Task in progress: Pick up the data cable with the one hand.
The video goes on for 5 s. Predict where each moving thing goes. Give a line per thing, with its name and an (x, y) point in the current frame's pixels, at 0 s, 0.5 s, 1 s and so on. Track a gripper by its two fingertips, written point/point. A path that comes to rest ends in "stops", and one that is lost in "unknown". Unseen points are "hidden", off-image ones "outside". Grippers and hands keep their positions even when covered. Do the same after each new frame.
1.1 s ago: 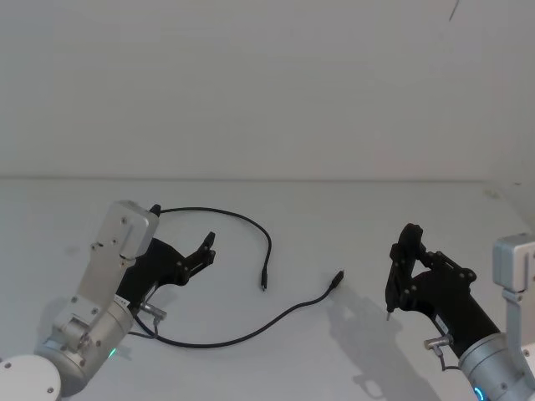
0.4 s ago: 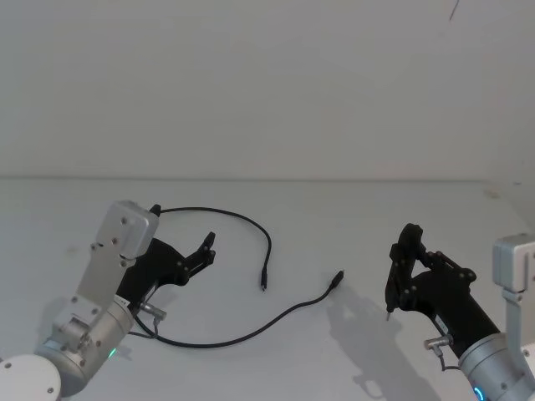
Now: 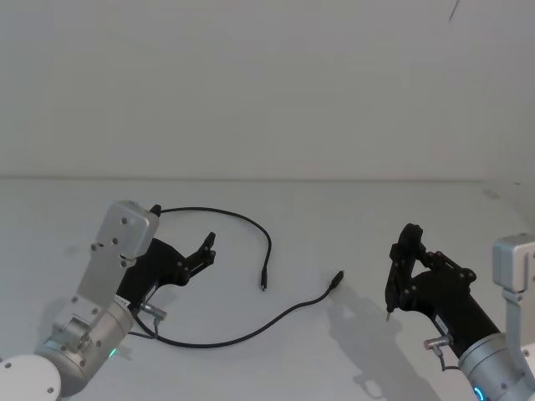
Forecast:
black test pen: (401, 267) (401, 267) (401, 267) (401, 267) (401, 267) (401, 263) (401, 263) (401, 263) (404, 259) (417, 229) (429, 189)
robot's left gripper: (160, 204)/(212, 233) (185, 206)/(233, 240) (231, 220)/(272, 262) (272, 250)/(305, 298) (276, 264)/(310, 307) (271, 278)/(308, 315) (272, 290)/(305, 319) (280, 300)/(296, 314) (285, 305)/(288, 307) (293, 290)/(296, 292) (283, 280)/(285, 283)
robot's right gripper: (396, 249)/(412, 244) (396, 249)/(412, 244) (396, 249)/(412, 244) (396, 249)/(412, 244) (396, 249)/(412, 244) (396, 249)/(412, 244) (396, 249)/(412, 244) (396, 249)/(412, 244) (397, 248)/(413, 244) (412, 210)/(429, 206) (430, 166)/(447, 162)

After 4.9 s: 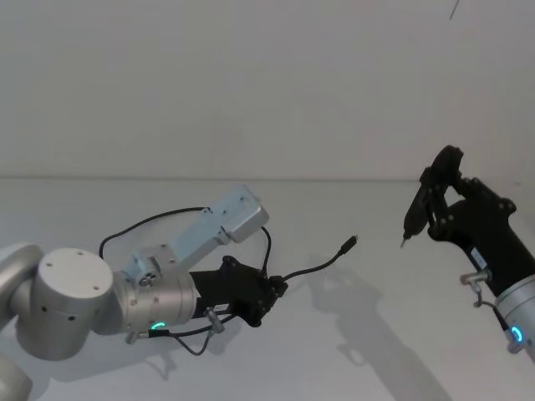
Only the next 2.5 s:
black test pen: (431, 191) (418, 180) (405, 169) (396, 166) (393, 172) (391, 175)
robot's right gripper: (428, 172)/(445, 169) (424, 143)/(441, 139) (403, 136)/(419, 133) (394, 144)/(409, 142) (390, 151)/(405, 149) (388, 154)/(402, 152)

